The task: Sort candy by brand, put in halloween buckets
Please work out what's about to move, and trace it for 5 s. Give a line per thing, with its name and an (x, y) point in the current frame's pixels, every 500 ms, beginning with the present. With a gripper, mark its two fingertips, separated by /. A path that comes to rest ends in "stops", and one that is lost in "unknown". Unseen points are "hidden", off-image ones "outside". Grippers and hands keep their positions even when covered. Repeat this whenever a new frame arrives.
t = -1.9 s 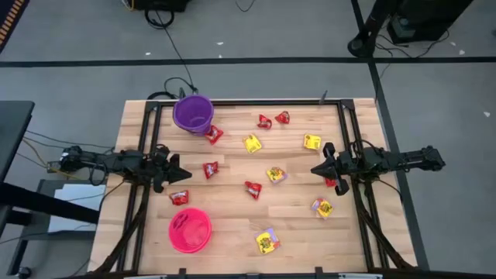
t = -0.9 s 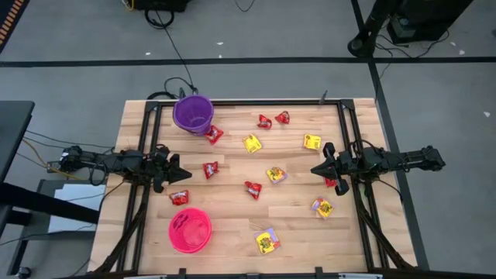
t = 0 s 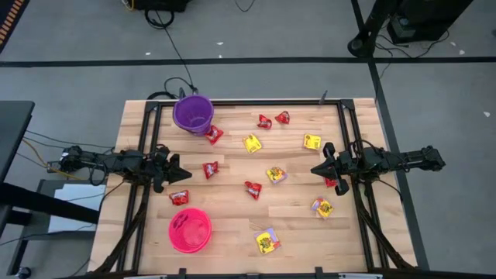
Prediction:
robot's left gripper: (191, 176)/(191, 177) (191, 176)/(191, 177) (191, 176)/(191, 177) (191, 176)/(191, 177) (191, 176)/(191, 177) (191, 176)/(191, 177) (191, 176)/(191, 177) (191, 176)/(191, 177) (192, 167)/(192, 168) (191, 161)/(190, 161) (182, 148)/(182, 149)
robot's right gripper: (311, 171)/(310, 170) (311, 171)/(310, 170) (311, 171)/(310, 170) (311, 171)/(310, 170) (311, 171)/(310, 170) (311, 171)/(310, 170) (311, 171)/(311, 169) (312, 166)/(312, 164) (315, 153)/(315, 152) (309, 148)/(309, 146) (266, 138)/(267, 136)

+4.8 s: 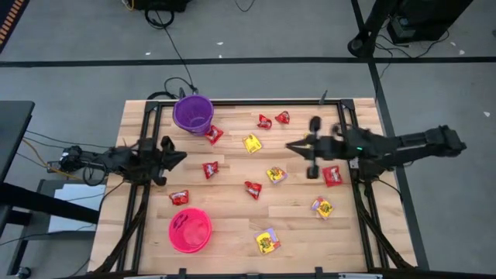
robot's left gripper: (187, 154)/(186, 155) (181, 142)/(181, 143) (190, 126)/(190, 128) (208, 134)/(209, 135) (218, 141)/(219, 142) (213, 134)/(213, 135) (202, 132)/(205, 140) (203, 134)/(207, 145) stops
robot's right gripper: (284, 145)/(284, 143) (259, 135)/(259, 133) (257, 130)/(258, 128) (257, 129)/(258, 127) (256, 121)/(257, 119) (243, 134)/(243, 132) (243, 137)/(243, 134) (230, 146)/(230, 137) (214, 144)/(217, 135) (210, 143)/(215, 136) (213, 137)/(218, 129)

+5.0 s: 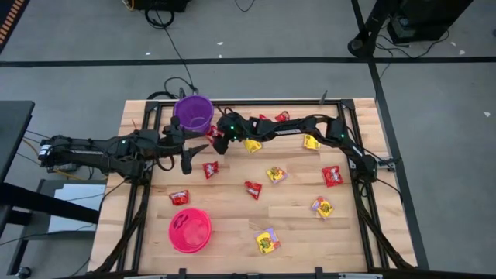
robot's left gripper: (206, 134)/(209, 145) (207, 135)/(209, 146) (207, 135)/(209, 145) (207, 134)/(209, 145) (207, 136)/(209, 146) (203, 139)/(206, 149) (218, 145)/(218, 155) (218, 133)/(215, 140) (215, 137)/(210, 144) (214, 137)/(208, 143) (219, 129)/(214, 135)
robot's right gripper: (213, 137)/(218, 129) (212, 139)/(217, 133) (214, 135)/(219, 128) (213, 137)/(217, 130) (210, 142)/(214, 135) (220, 124)/(222, 116) (236, 107)/(239, 98) (237, 112)/(240, 102) (237, 106)/(241, 97) stops

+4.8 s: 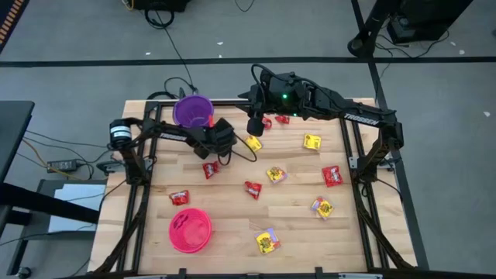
red candy packet: hidden hidden hidden hidden hidden hidden (190, 98) (189, 93) (190, 95) (193, 106) (196, 116)
robot's left gripper: (220, 131)/(214, 137) (219, 131)/(214, 138) (218, 133)/(214, 139) (222, 135)/(222, 136) (238, 138)/(238, 138) (220, 115)/(220, 115) (187, 106)/(187, 106) (187, 98)/(187, 98) (193, 94)/(193, 94) (193, 99)/(194, 99) (195, 99)/(201, 104)
robot's right gripper: (236, 106)/(239, 96) (234, 108)/(237, 98) (232, 113)/(234, 104) (233, 112)/(235, 102) (259, 81)/(264, 72) (285, 84)/(291, 76) (285, 100)/(290, 92) (292, 103)/(297, 96) (289, 110)/(294, 102) stops

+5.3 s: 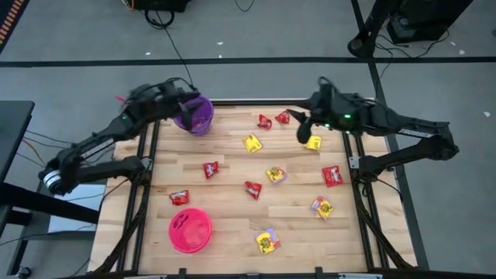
small red candy packet: (264, 122) (264, 122) (264, 122) (264, 122) (264, 122) (264, 122) (264, 122) (259, 120) (230, 110) (210, 110) (195, 112)
robot's left gripper: (201, 94)/(205, 101) (190, 116)/(191, 127) (200, 129)/(201, 140) (203, 133)/(203, 143) (203, 136)/(203, 146) (203, 136)/(203, 146) (203, 136)/(203, 147) (203, 136)/(203, 147) (203, 136)/(202, 147) (197, 136)/(194, 148) (197, 137)/(195, 148)
robot's right gripper: (286, 110)/(290, 103) (265, 120)/(269, 114) (266, 118)/(269, 113) (259, 122)/(262, 117) (260, 123)/(263, 118) (261, 122)/(264, 117) (261, 127)/(264, 122) (259, 127)/(259, 127) (227, 112)/(227, 112) (213, 109)/(213, 109) (192, 104)/(192, 104)

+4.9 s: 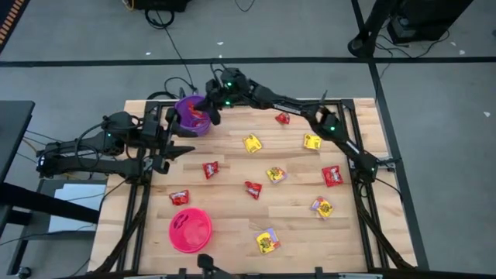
small red candy packet: (195, 111) (195, 116) (195, 121) (195, 122) (195, 122) (195, 122) (195, 122) hidden hidden hidden hidden
robot's left gripper: (197, 136)/(194, 148) (199, 138)/(196, 150) (199, 138)/(196, 150) (200, 139)/(197, 151) (213, 138)/(214, 148) (240, 138)/(243, 147) (249, 134)/(252, 142) (247, 132)/(250, 139) (246, 133)/(250, 140) (247, 132)/(250, 139) (249, 139)/(251, 144)
robot's right gripper: (193, 107)/(193, 107) (197, 98)/(197, 98) (194, 101)/(195, 98) (198, 100)/(198, 96) (227, 103)/(228, 96) (258, 122)/(259, 114) (265, 128)/(267, 120) (276, 130)/(278, 122) (276, 132)/(278, 123) (276, 131)/(278, 123) (276, 136)/(278, 127)

